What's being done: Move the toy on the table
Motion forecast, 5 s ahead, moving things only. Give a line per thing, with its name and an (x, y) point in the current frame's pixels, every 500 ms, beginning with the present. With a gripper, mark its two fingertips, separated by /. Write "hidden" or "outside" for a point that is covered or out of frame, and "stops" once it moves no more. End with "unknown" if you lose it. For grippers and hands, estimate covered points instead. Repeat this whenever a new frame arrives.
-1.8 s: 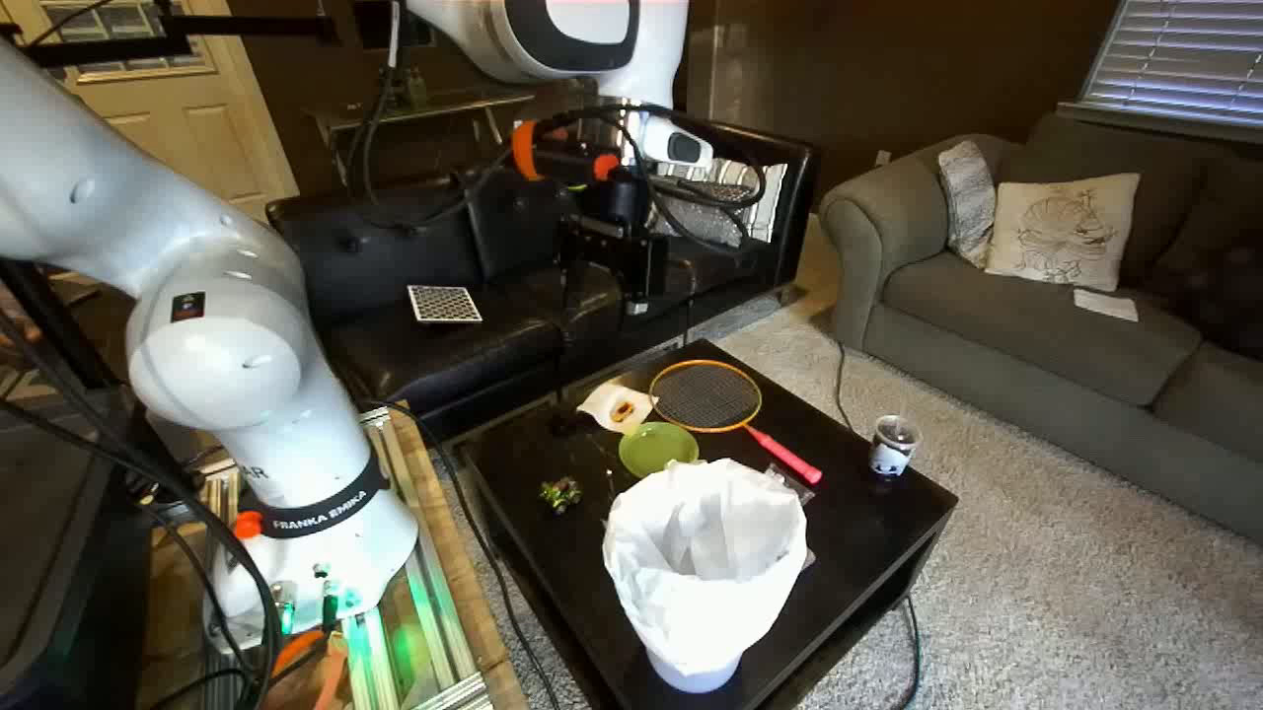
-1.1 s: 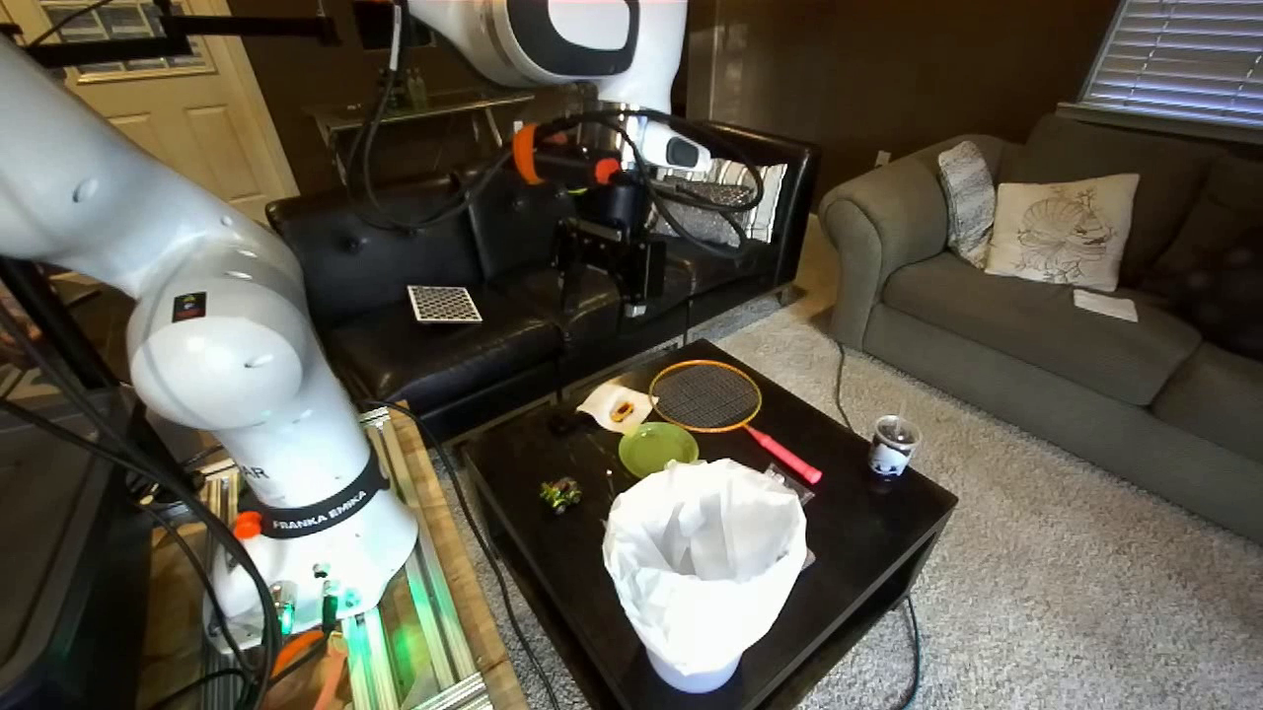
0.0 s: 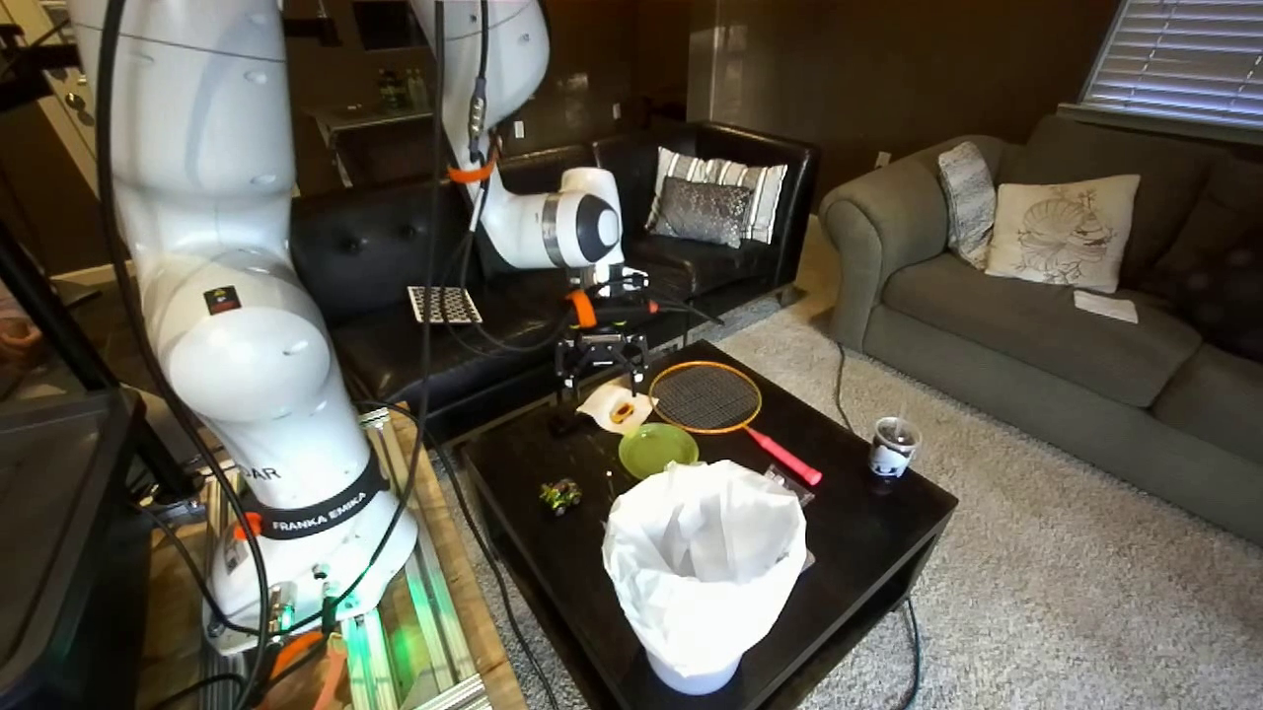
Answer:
gripper: (635, 394)/(583, 399) (616, 412)/(568, 407) (585, 424)/(543, 407) (586, 428)/(545, 410) (575, 449)/(539, 430) (583, 465)/(549, 448) (581, 477)/(551, 457) (577, 486)/(550, 463) (574, 494)/(551, 469) (574, 499)/(554, 474) (574, 498)/(562, 482)

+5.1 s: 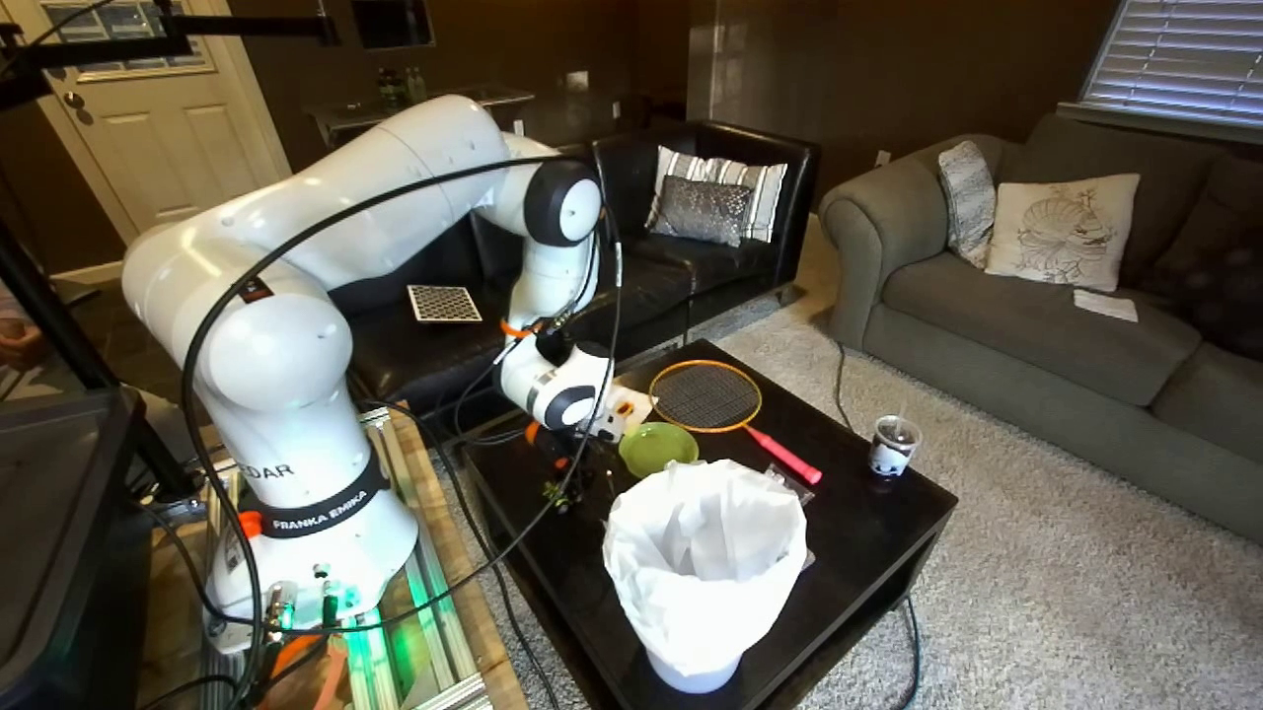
small green toy: (560, 493) (568, 469) (570, 460) (565, 467) stops
gripper: (574, 498)/(562, 482) (578, 475)/(572, 457) (577, 471)/(577, 452) (567, 475)/(571, 456) (569, 472)/(563, 442) (577, 473)/(556, 445) (575, 471)/(555, 444) (578, 473)/(560, 446) (575, 478)/(562, 450) (572, 477)/(565, 452) (572, 475)/(568, 458)

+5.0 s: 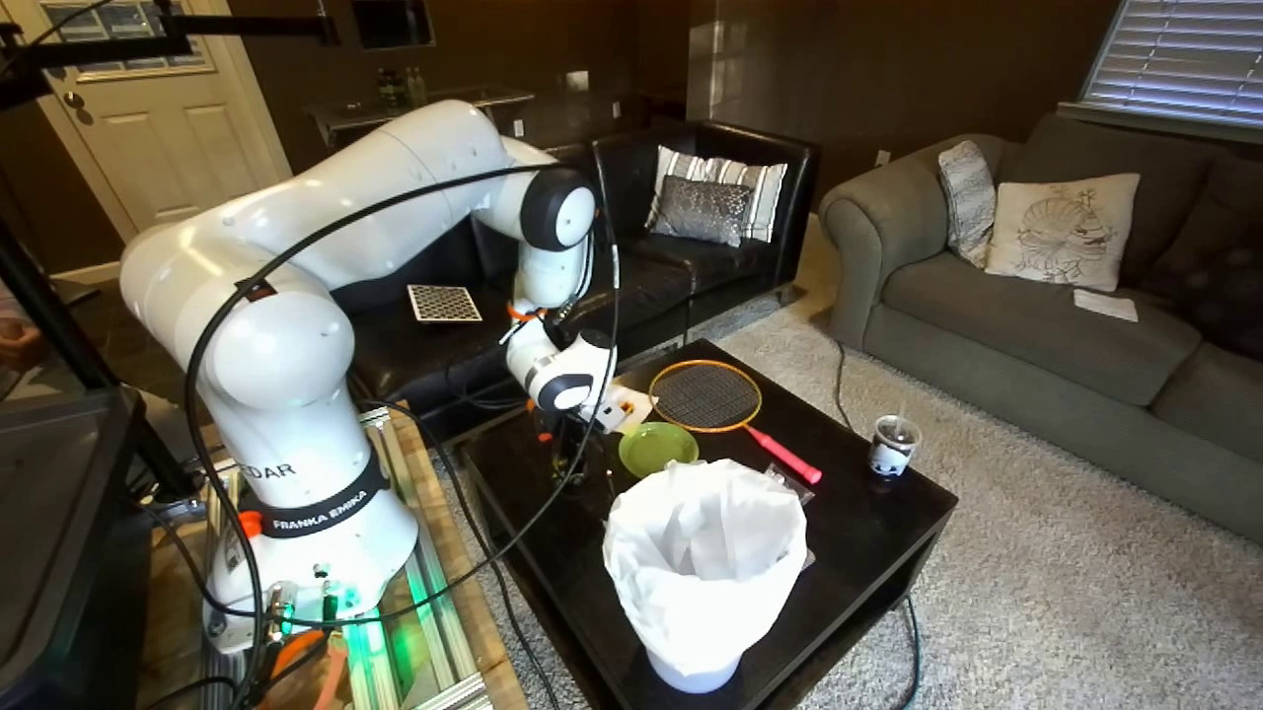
gripper: (572, 475)/(568, 458) (572, 475)/(569, 458) (582, 463)/(582, 453) (582, 465)/(585, 455) (582, 466)/(588, 456) (572, 465)/(581, 457) (568, 478)/(578, 471) (562, 487)/(574, 480) (559, 490)/(580, 478) (557, 485)/(591, 466) (563, 464)/(597, 443)

